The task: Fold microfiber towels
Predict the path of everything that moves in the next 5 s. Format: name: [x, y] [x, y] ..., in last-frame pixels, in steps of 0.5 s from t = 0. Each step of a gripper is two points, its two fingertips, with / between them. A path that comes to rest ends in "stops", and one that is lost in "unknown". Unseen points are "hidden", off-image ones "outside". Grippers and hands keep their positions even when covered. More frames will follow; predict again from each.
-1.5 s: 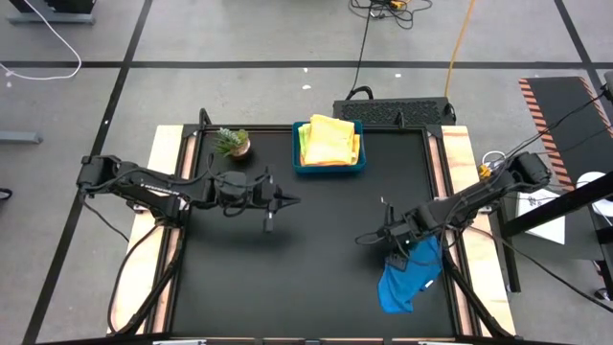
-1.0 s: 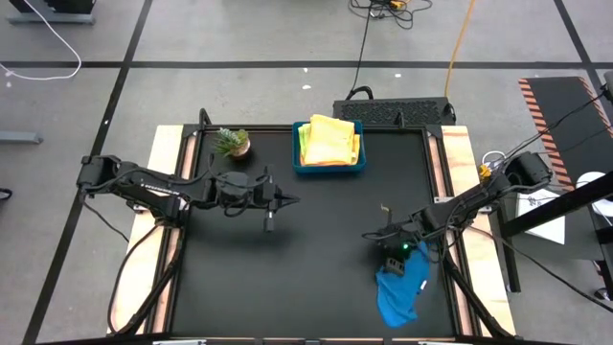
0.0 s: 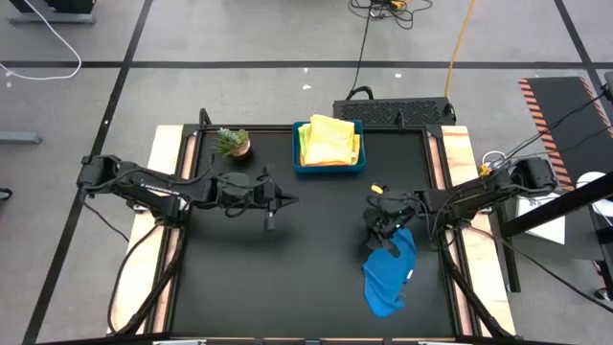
blue microfiber towel: [389, 272] [388, 274] [387, 277] [378, 268] [357, 242] [342, 228] [339, 227] [338, 226] [327, 224] [309, 219] [293, 223]
left gripper: [300, 198]/[300, 200] [299, 195]/[299, 197] [299, 192]/[299, 194] [303, 194]/[303, 198] [313, 204]/[312, 210] [328, 209]/[326, 219] [336, 210]/[333, 224] [336, 215]/[333, 225] [320, 216]/[317, 222] [292, 214]/[291, 217] [283, 224]/[282, 227]
right gripper: [375, 250]/[360, 247] [375, 258]/[364, 255] [374, 266]/[367, 263] [369, 261]/[366, 258] [357, 237]/[356, 234] [348, 223]/[348, 220] [344, 223]/[344, 220] [343, 223]/[343, 220] [342, 223]/[342, 218] [340, 222]/[341, 215] [337, 218]/[337, 208]

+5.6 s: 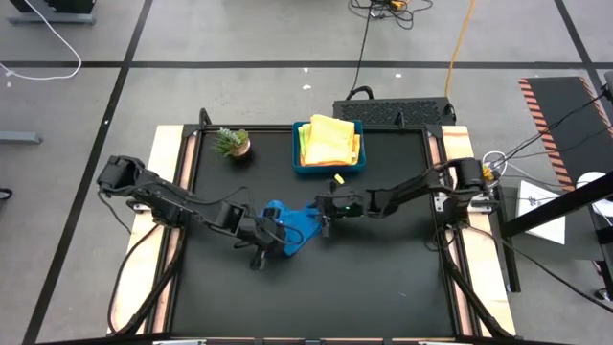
blue microfiber towel: [290, 226] [290, 226] [291, 225] [291, 225] [290, 225] [293, 224] [296, 226] [300, 235] [304, 241] [311, 228] [315, 222]
left gripper: [285, 245]/[284, 248] [285, 245]/[284, 248] [285, 245]/[284, 248] [285, 245]/[284, 248] [285, 245]/[284, 248] [283, 241]/[282, 244] [275, 235]/[274, 238] [254, 228]/[254, 230] [254, 218]/[254, 220] [272, 203]/[272, 205] [277, 192]/[277, 195]
right gripper: [307, 216]/[306, 206] [315, 219]/[311, 205] [320, 216]/[314, 202] [319, 213]/[315, 202] [317, 209]/[315, 204] [315, 204]/[314, 201] [319, 208]/[319, 205] [338, 227]/[338, 225] [348, 222]/[348, 219] [355, 204]/[355, 201] [355, 195]/[355, 192]

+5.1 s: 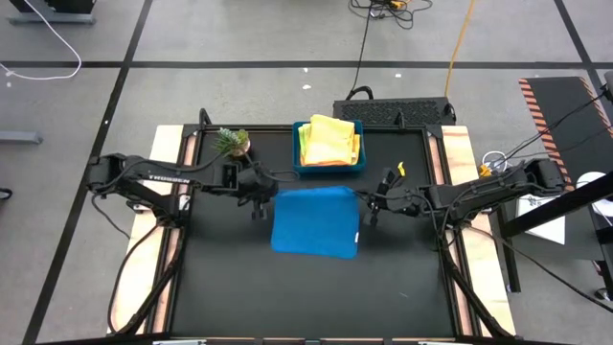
blue microfiber towel: [315, 221] [316, 228] [318, 235] [318, 239] stops
left gripper: [278, 191]/[278, 194] [277, 206]/[277, 208] [277, 220]/[277, 223] [277, 224]/[277, 227] [277, 224]/[277, 227] [278, 224]/[277, 229] [279, 223]/[278, 230] [279, 221]/[277, 230] [280, 218]/[278, 230] [283, 214]/[282, 225] [287, 211]/[285, 219]
right gripper: [354, 194]/[354, 191] [358, 213]/[358, 210] [361, 233]/[361, 230] [361, 244]/[361, 241] [359, 251]/[359, 248] [357, 246]/[357, 240] [356, 241]/[355, 232] [354, 239]/[353, 229] [353, 237]/[352, 227] stops

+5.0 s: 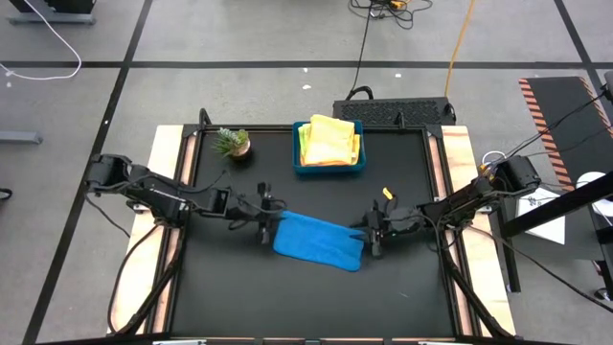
left gripper: [287, 211]/[285, 219] [288, 208]/[287, 217] [289, 205]/[288, 215] [295, 203]/[293, 213] [299, 200]/[298, 210] [299, 205]/[298, 214] [302, 235]/[300, 243] [304, 246]/[302, 255] [306, 239]/[304, 247] [301, 241]/[300, 249] [307, 242]/[306, 251]
right gripper: [349, 237]/[349, 226] [351, 236]/[350, 226] [353, 235]/[352, 225] [351, 227]/[352, 219] [351, 218]/[352, 209] [348, 218]/[350, 208] [351, 223]/[353, 214] [353, 237]/[354, 228] [348, 251]/[349, 241] [351, 250]/[351, 241] [352, 248]/[352, 240]

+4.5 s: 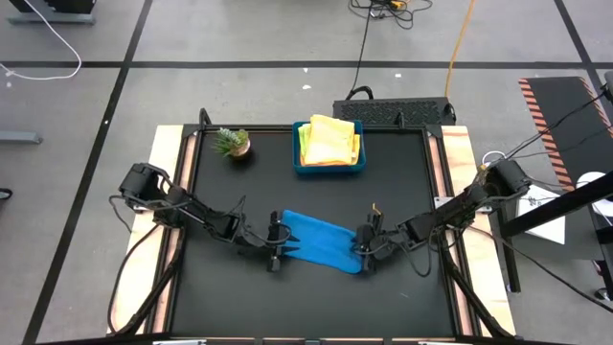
left gripper: [301, 241]/[300, 249] [307, 242]/[306, 251] [314, 244]/[312, 253] [323, 243]/[321, 253] [339, 235]/[336, 247] [341, 235]/[337, 244] [340, 238]/[338, 243] [340, 238]/[338, 241] [341, 230]/[339, 233] [340, 220]/[338, 223] [340, 218]/[338, 220]
right gripper: [351, 250]/[351, 241] [352, 248]/[352, 240] [353, 245]/[353, 240] [352, 243]/[352, 240] [346, 242]/[346, 239] [344, 241]/[344, 238] [344, 241]/[344, 238] [343, 240]/[343, 237] [341, 251]/[343, 242] [344, 264]/[344, 248] [345, 263]/[349, 246]

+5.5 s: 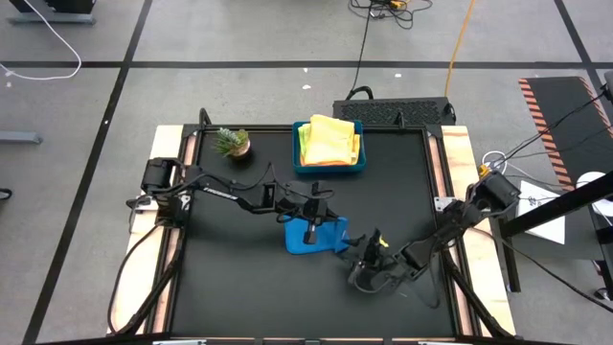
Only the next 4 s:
blue microfiber towel: [316, 234] [315, 233] [315, 233] [315, 233] [324, 237] [308, 266] [301, 270] [304, 255] [307, 239]
left gripper: [340, 218]/[338, 220] [340, 218]/[338, 220] [339, 217]/[338, 220] [337, 216]/[335, 219] [329, 221]/[327, 224] [308, 246]/[306, 249] [301, 250]/[299, 253] [304, 238]/[302, 241] [307, 226]/[306, 229]
right gripper: [334, 254]/[342, 241] [337, 251]/[345, 236] [339, 249]/[346, 238] [343, 247]/[346, 243] [351, 248]/[352, 246] [357, 266]/[358, 264] [351, 268]/[352, 264] [339, 256]/[341, 250] [326, 245]/[329, 237]

